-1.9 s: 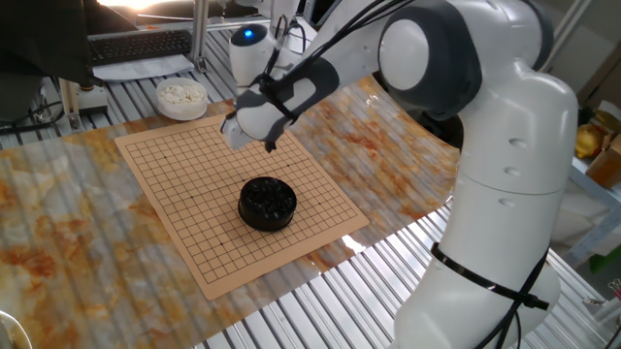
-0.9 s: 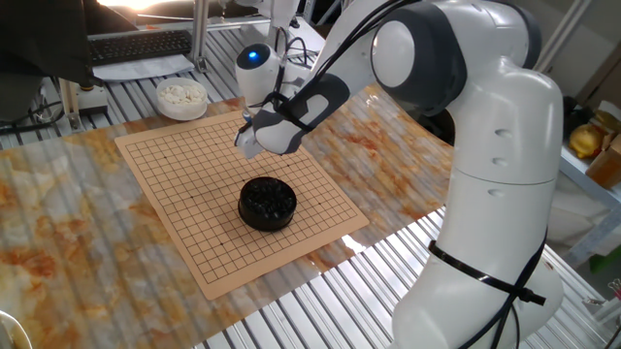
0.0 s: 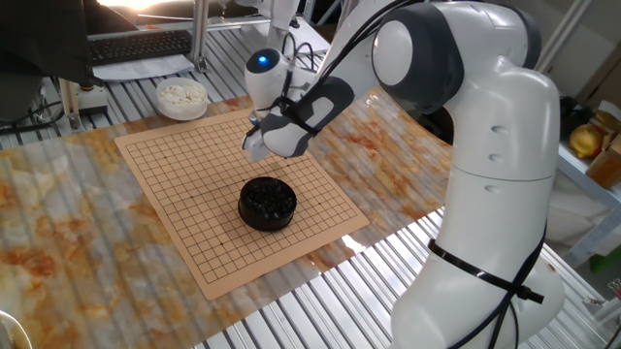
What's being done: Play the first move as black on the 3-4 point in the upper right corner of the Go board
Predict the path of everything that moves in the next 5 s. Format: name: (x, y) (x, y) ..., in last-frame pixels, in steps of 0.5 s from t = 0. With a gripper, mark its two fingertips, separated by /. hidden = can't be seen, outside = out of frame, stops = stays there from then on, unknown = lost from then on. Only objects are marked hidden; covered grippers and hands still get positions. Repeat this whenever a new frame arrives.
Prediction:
black Go stone: (283, 154) (285, 156) (287, 157) (290, 158) (292, 159) stops
robot gripper: (280, 155)/(286, 152) (282, 157)/(288, 154) (284, 158)/(290, 155) (287, 159)/(293, 156) (289, 160)/(295, 157) (290, 161)/(296, 159) stops

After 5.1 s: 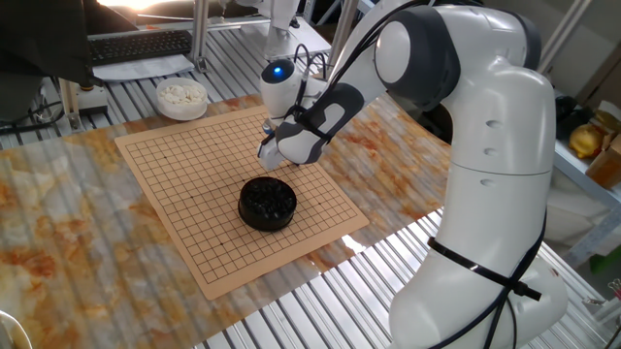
robot gripper: (291, 164)/(297, 162) (291, 164)/(297, 162) (291, 164)/(297, 162) (291, 164)/(297, 162) (291, 164)/(299, 161) (290, 165)/(302, 158) (289, 165)/(306, 156) (288, 166)/(309, 153) stops

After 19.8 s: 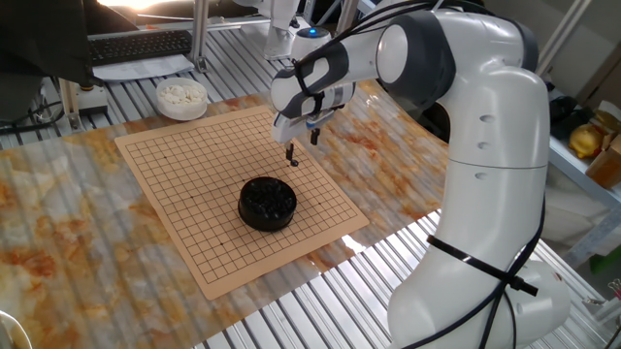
robot gripper: (288, 159)/(313, 144) (287, 153)/(312, 140) (286, 147)/(310, 135) (285, 141)/(309, 130) (284, 135)/(307, 126) (283, 129)/(305, 121) (282, 123)/(304, 116) (290, 121)/(297, 119) (291, 121)/(296, 119) (292, 123)/(297, 121) (293, 129)/(298, 127)

